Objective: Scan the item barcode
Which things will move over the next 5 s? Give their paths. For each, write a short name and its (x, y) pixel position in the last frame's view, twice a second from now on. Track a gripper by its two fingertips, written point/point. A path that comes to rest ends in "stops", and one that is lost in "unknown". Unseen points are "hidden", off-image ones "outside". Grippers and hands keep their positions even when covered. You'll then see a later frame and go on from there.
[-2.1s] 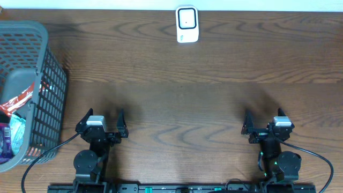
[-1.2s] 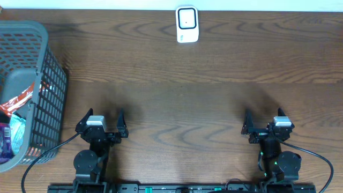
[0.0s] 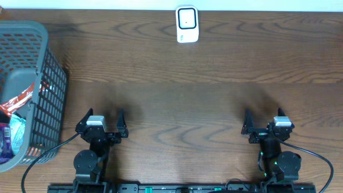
purple square packet: (2, 143) (2, 143) (2, 143) hidden hidden hidden (2, 143) (2, 143) (3, 133) (14, 108) (26, 92)
left gripper: (91, 108)/(122, 109) (101, 103)/(126, 111) (69, 57)/(96, 81) (19, 30)/(44, 55) (1, 51)/(16, 65) outside outside outside outside outside outside

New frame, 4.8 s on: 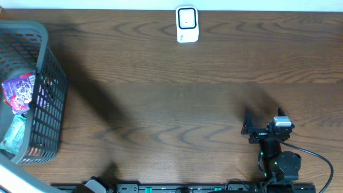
purple square packet: (26, 92) (26, 92) (26, 92) (27, 91) (10, 62) (69, 33) (143, 54) (156, 77) (155, 85) stops
left gripper: outside (0, 65)/(8, 73) (15, 74)/(25, 84) (22, 80)/(29, 88) outside (74, 28)/(76, 39) (134, 45)/(136, 55) (154, 57)/(156, 68) (124, 38)/(131, 56) (63, 26)/(78, 48) (19, 34)/(38, 52)

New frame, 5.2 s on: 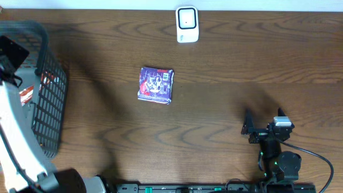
long red snack bar: (32, 91) (32, 91) (32, 91) (33, 91) (29, 86) (17, 74) (47, 71) (104, 75) (161, 79) (185, 79) (185, 79)
left gripper: (8, 38)/(28, 54) (4, 54)/(19, 62) (14, 63)/(26, 71) (24, 77)/(31, 86) (24, 81)/(28, 89) (7, 68)/(11, 76) (38, 64)/(41, 70) (99, 66)/(103, 70) (159, 67)/(165, 69) (162, 54)/(172, 60) (67, 19)/(76, 37)

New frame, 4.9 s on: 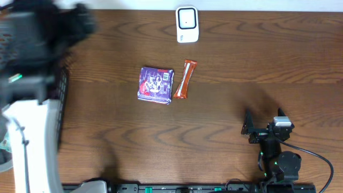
light teal packet: (14, 133) (14, 133) (14, 133) (14, 133) hidden (32, 116) (77, 73) (121, 29) (181, 58) (202, 75) (204, 78)
left gripper: (84, 6)/(93, 28) (0, 68)/(6, 72) (6, 88)/(15, 98) (11, 107)/(21, 116) (15, 117)/(23, 123) (34, 104)/(39, 109) (79, 69)/(83, 77) (124, 33)/(126, 45) (183, 56)/(182, 66) (205, 71)/(202, 81) (168, 30)/(169, 49)

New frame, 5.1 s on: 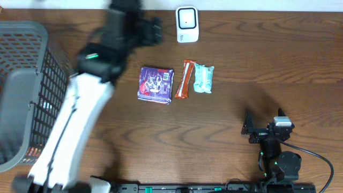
small orange and white packet: (32, 152) hidden (32, 152) hidden hidden hidden hidden (4, 76) (49, 47) (121, 53) (159, 64)
left gripper: (159, 19)/(160, 41) (16, 26)/(36, 45) outside (12, 116)/(23, 123) (20, 139)/(33, 145) (25, 146)/(34, 152) (22, 137)/(30, 142) (5, 86)/(11, 93) (44, 49)/(54, 57) (117, 53)/(122, 63) (146, 62)/(148, 75)

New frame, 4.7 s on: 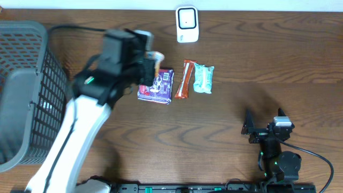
small orange and white packet: (154, 62) (163, 65) (171, 69) (178, 71) stops
left gripper: (152, 60)/(152, 71) (143, 63)/(145, 78) (134, 67)/(137, 86) (126, 70)/(131, 92) stops
right gripper: (248, 109)/(280, 108) (244, 110)/(276, 108) (241, 111)/(272, 107) (238, 117)/(265, 107) (243, 134)/(259, 106) (231, 101)/(237, 86) (217, 76)/(217, 69) (206, 79)/(209, 65) (204, 77)/(207, 62) (200, 78)/(198, 64) (192, 83)/(186, 70)

